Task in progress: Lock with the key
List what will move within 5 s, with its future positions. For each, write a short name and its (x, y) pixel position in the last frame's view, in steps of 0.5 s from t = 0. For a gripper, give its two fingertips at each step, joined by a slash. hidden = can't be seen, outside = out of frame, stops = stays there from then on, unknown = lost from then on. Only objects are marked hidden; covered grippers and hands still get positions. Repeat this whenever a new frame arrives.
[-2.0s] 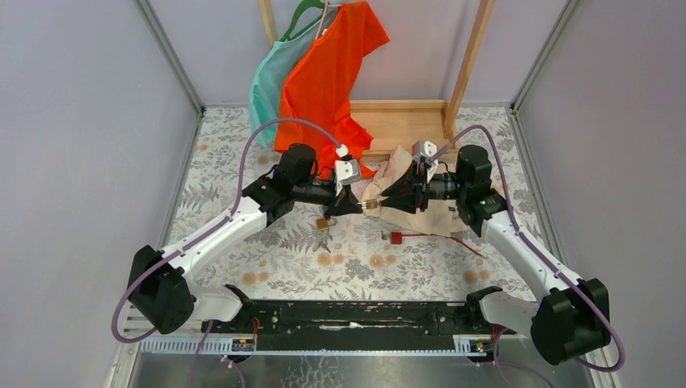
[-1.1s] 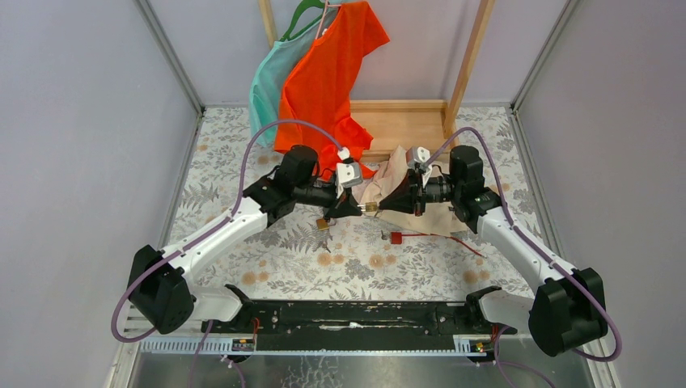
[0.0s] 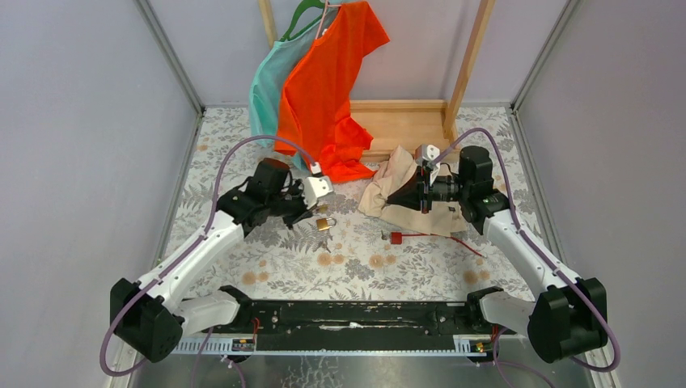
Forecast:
small brass padlock: (318, 210) hidden hidden hidden hidden (282, 227) hidden (282, 227) (282, 227) hidden hidden
small silver padlock keys: (385, 205) (382, 206) (382, 207) (382, 207) (356, 226) (321, 243) (287, 256) stops
robot's left gripper: (314, 215)/(314, 215) (283, 228)/(283, 228) (279, 225)/(280, 226) (276, 225)/(282, 234) (272, 208)/(290, 230) (257, 153)/(285, 169) (246, 134)/(278, 142) (245, 141)/(277, 148) (277, 170)/(300, 189) (326, 208)/(336, 235) (366, 228)/(371, 253)
robot's right gripper: (387, 199)/(387, 199) (384, 201)/(384, 201) (383, 201)/(383, 201) (383, 202)/(383, 202) (358, 220)/(358, 220) (314, 235)/(314, 235) (280, 250)/(281, 248) (293, 248)/(300, 233) (359, 225)/(368, 202) (416, 205)/(434, 192) (444, 191)/(469, 183)

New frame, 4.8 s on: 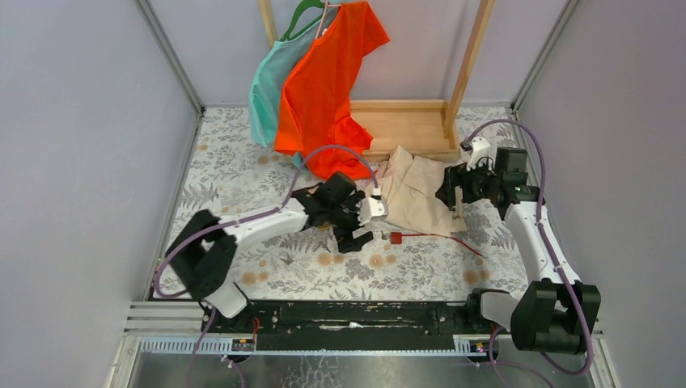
red cable lock: (429, 240) (429, 240) (429, 240) (425, 234) (409, 211) (390, 191) (389, 193) (389, 193) (391, 182) (401, 166) (400, 163)
robot's left gripper: (356, 223)/(361, 249) (382, 228)/(385, 250) (394, 232)/(396, 251) (391, 234)/(392, 244) (368, 198)/(369, 209) (346, 185)/(348, 197) (347, 186)/(349, 198) (347, 186)/(349, 198) (345, 190)/(348, 201) (345, 184)/(354, 211) (340, 172)/(352, 201)
robot's right gripper: (437, 194)/(460, 185) (450, 190)/(475, 183) (448, 191)/(473, 184) (448, 191)/(472, 184) (439, 191)/(458, 177) (431, 197)/(445, 185) (419, 202)/(429, 194) (419, 204)/(422, 201) (421, 193)/(421, 193) (426, 151)/(426, 151) (422, 162)/(422, 162)

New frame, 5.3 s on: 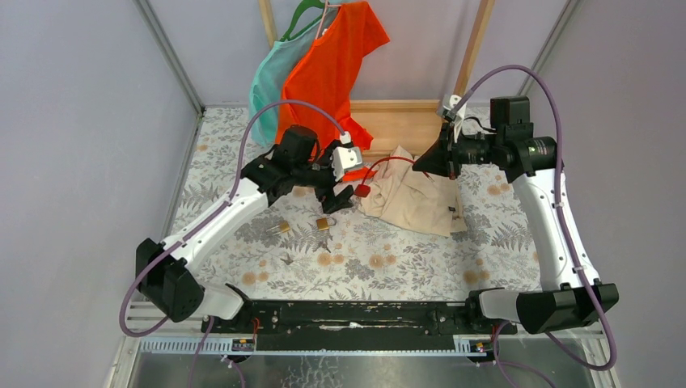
red cable lock: (387, 173) (383, 170) (382, 170) (380, 166) (371, 150) (374, 147) (374, 147) (374, 148) (374, 149) (371, 153) (368, 159)
robot's left gripper: (346, 175)/(354, 204) (353, 181)/(357, 202) (356, 188)/(358, 201) (357, 191)/(358, 195) (373, 176)/(374, 179) (383, 173)/(383, 176) (386, 171)/(386, 173) (385, 173)/(386, 175) (385, 173)/(385, 176) (380, 175)/(381, 178) (372, 181)/(373, 185)
robot's right gripper: (413, 166)/(413, 166) (409, 163)/(409, 163) (408, 163)/(408, 163) (406, 161)/(406, 161) (381, 143)/(381, 143) (381, 140)/(381, 140) (379, 140)/(379, 140) (378, 142)/(378, 142) (377, 145)/(377, 145) (377, 150)/(377, 150) (374, 161)/(374, 161)

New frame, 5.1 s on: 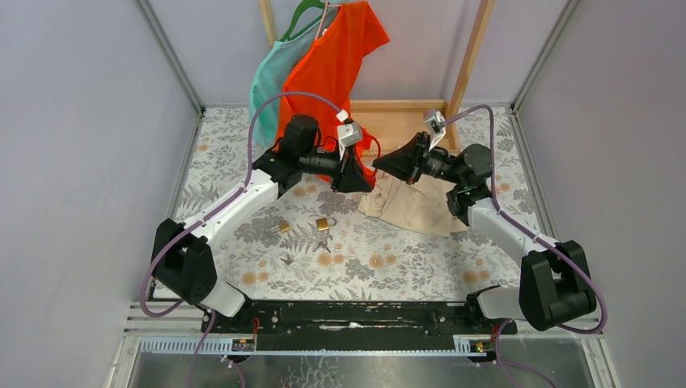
red cable lock: (367, 161) (363, 165) (361, 169) (360, 163) (359, 154) (359, 154) (360, 155) (359, 159) (358, 157) (358, 141) (360, 133)
robot's left gripper: (371, 182)/(372, 186) (368, 188)/(368, 192) (361, 187)/(363, 191) (360, 170)/(361, 173) (365, 173)/(366, 176) (368, 176)/(369, 179) (369, 177)/(371, 180) (368, 173)/(371, 181) (369, 174)/(370, 176) (369, 155)/(370, 155) (373, 147)/(373, 147)
robot's right gripper: (373, 162)/(373, 162) (369, 168)/(369, 168) (364, 171)/(364, 171) (365, 182)/(368, 175) (372, 176)/(377, 167) (368, 163)/(370, 157) (364, 161)/(364, 161) (364, 165)/(364, 165) (365, 166)/(367, 161) (375, 158)/(379, 152) (372, 166)/(372, 161)

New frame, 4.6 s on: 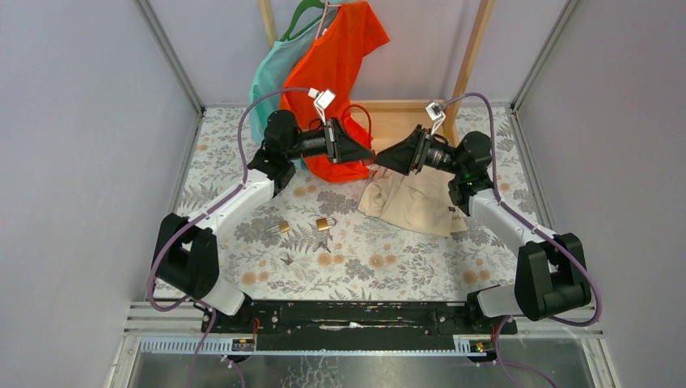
red cable lock: (359, 135) (360, 132) (359, 135) (359, 136) (357, 138) (356, 142) (354, 146) (354, 146) (355, 144) (354, 145) (352, 149)
robot's right gripper: (375, 159)/(377, 154) (371, 167)/(370, 163) (370, 166)/(369, 164) (370, 169)/(369, 167) (368, 170)/(368, 169) (366, 168)/(368, 167) (368, 167)/(372, 165) (369, 170)/(372, 168) (368, 170)/(369, 169) stops

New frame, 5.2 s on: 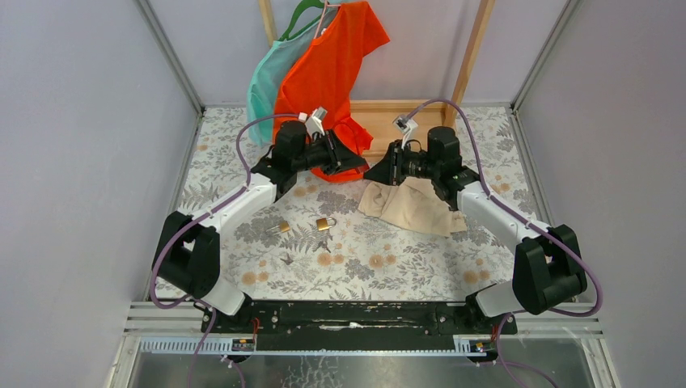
red cable lock: (350, 150) (349, 152) (347, 154) (346, 160) (346, 162) (346, 161) (346, 156) (346, 157) (348, 160) (348, 160) (336, 153)
robot's right gripper: (365, 174)/(367, 173) (365, 170)/(371, 167) (367, 173)/(374, 168) (363, 177)/(373, 168) (364, 183)/(372, 175) (366, 181)/(367, 180) (366, 176)/(366, 176) (365, 177)/(365, 177) (367, 182)/(367, 182) (366, 187)/(366, 187) (366, 199)/(366, 199)

